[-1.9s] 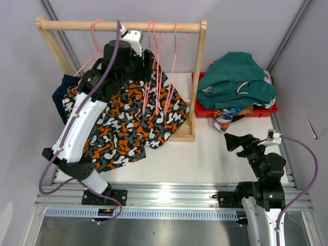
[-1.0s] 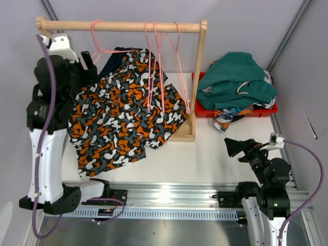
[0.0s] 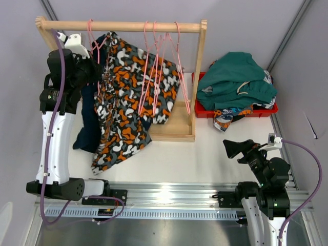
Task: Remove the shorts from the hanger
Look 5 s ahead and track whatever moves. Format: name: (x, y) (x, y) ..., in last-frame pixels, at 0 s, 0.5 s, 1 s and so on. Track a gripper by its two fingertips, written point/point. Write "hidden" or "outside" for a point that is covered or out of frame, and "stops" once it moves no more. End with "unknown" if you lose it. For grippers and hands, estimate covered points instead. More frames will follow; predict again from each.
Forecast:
orange camouflage shorts: (129, 97) (114, 102) (116, 126) (127, 145) (146, 143) (149, 137) (145, 132) (155, 126) (170, 117) (182, 112) (180, 117)
navy blue shorts: (100, 100) (101, 102) (105, 99) (107, 97) stops
pink wire hanger: (101, 64) (100, 52) (116, 92) (132, 129) (136, 121) (137, 108) (136, 105) (138, 108) (141, 112) (145, 103) (143, 98)
pink wire hanger: (147, 66) (149, 65) (153, 65) (152, 65) (154, 63) (152, 64) (154, 64) (157, 64) (156, 63) stops
pink wire hanger: (157, 66) (155, 65) (158, 65) (159, 65) (163, 63) (162, 64) (161, 64) (164, 63) stops
pink wire hanger: (178, 66) (176, 66) (175, 66) (177, 65) (181, 64) (179, 64) (179, 64) (181, 64) (183, 62) stops
robot's left gripper: (102, 67)/(102, 67) (100, 50)/(100, 50) (96, 102)/(96, 102) (126, 145)/(126, 145) (119, 124)/(119, 124) (122, 113)/(122, 113) (124, 111)/(124, 111) (127, 111)/(127, 111) (132, 123)/(132, 123) (133, 128)/(133, 128) (131, 122)/(131, 122)
robot's right gripper: (224, 139)/(237, 142) (225, 139)/(237, 141) (227, 132)/(240, 132) (229, 128)/(242, 115) (226, 127)/(237, 111) (212, 118)/(221, 107) (188, 110)/(203, 99) (184, 100)/(184, 100) (206, 75)/(206, 75) (230, 63)/(230, 63) (227, 70)/(227, 70)

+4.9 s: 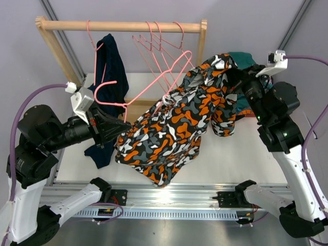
orange camouflage shorts: (177, 118) (207, 105) (235, 93) (244, 96) (231, 111) stops
navy blue shorts: (107, 97) (107, 97) (107, 97) (107, 97) (107, 97) (107, 97) (107, 97) (107, 97) (107, 98) (105, 100) (106, 112)
pink wire hanger: (146, 98) (119, 98) (97, 97) (111, 90) (127, 61) (133, 53) (133, 66) (135, 65) (135, 65) (132, 64) (131, 63)
pink wire hanger: (99, 59) (99, 59) (99, 59) (99, 59) (99, 59) (99, 59) (99, 59) (99, 59) (99, 59) (96, 58) (91, 76)
pink wire hanger: (155, 61) (154, 63) (153, 64) (154, 64) (147, 66) (151, 66) (149, 65) (148, 65) (146, 64) (145, 64) (143, 63)
pink wire hanger: (164, 61) (162, 63) (161, 64) (162, 64) (158, 66) (158, 66) (156, 65) stops
pink wire hanger: (184, 61) (185, 61) (185, 62) (186, 64) (181, 65) (180, 66) (175, 65) stops
robot's left gripper: (132, 123)/(132, 123) (110, 95)/(110, 95) (96, 120)/(96, 120) (116, 105)/(116, 105) (128, 74)/(128, 74) (136, 57)/(139, 57) (113, 67)/(130, 67) (79, 66)/(101, 63) (95, 68)/(102, 67) (100, 65)/(100, 65) (88, 85)/(88, 85)
robot's right gripper: (228, 68)/(228, 68) (196, 113)/(196, 113) (276, 15)/(276, 15) (244, 29)/(260, 34) (230, 76)/(244, 82) (229, 107)/(244, 109) (229, 120)/(243, 122) (232, 129)/(247, 131) (235, 134)/(250, 136) stops

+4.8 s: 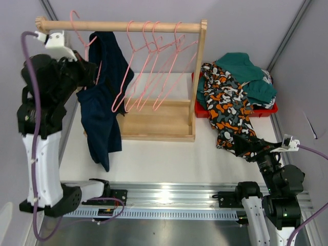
navy blue shorts: (104, 97) (108, 130) (116, 154) (119, 151) (141, 143) (154, 140) (148, 137) (171, 124) (168, 131) (157, 141) (155, 147)
pink wire hanger: (131, 64) (132, 63) (136, 66) (138, 63) (139, 63) (138, 63) (136, 63) (134, 61) (132, 60) (134, 60) (132, 64)
pink wire hanger: (90, 56) (92, 102) (111, 129) (122, 129) (134, 118) (142, 107) (143, 105) (151, 101) (149, 91) (116, 78) (64, 70)
robot's left gripper: (94, 64)/(94, 64) (95, 107)/(95, 107) (111, 133)/(111, 133) (131, 147)/(131, 147) (131, 126)/(131, 126) (145, 116)/(145, 116) (142, 114)/(142, 114) (139, 115)/(139, 115) (137, 113)/(137, 113) (115, 101)/(115, 101) (73, 94)/(73, 94)
robot's right gripper: (234, 134)/(250, 135) (235, 131)/(250, 129) (234, 129)/(249, 122) (230, 117)/(245, 110) (218, 110)/(229, 100) (192, 109)/(200, 97) (201, 99)/(202, 99) (236, 73)/(236, 73) (229, 82)/(229, 82) (217, 106)/(217, 105) (224, 98)/(224, 98)

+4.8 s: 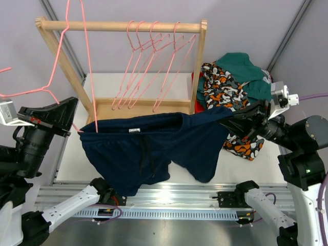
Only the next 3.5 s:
navy blue shorts: (151, 147) (165, 148) (190, 147) (225, 114) (241, 95) (238, 104) stops
pink wire hanger: (63, 71) (68, 70) (68, 70) (77, 88) (94, 89) (106, 57) (118, 53) (109, 59)
pink wire hanger: (151, 64) (152, 64) (153, 65) (154, 65) (156, 66) stops
robot's left gripper: (75, 96)/(75, 96) (67, 105)/(67, 105) (78, 91)/(78, 91) (64, 111)/(64, 111) (89, 106)/(89, 106) (100, 63)/(100, 63) (112, 54)/(112, 54) (109, 70)/(118, 70)
robot's right gripper: (217, 114)/(217, 114) (213, 93)/(213, 93) (211, 106)/(211, 106) (254, 29)/(254, 29) (257, 29)/(275, 38) (251, 72)/(267, 81) (247, 96)/(263, 102) (244, 105)/(259, 111)

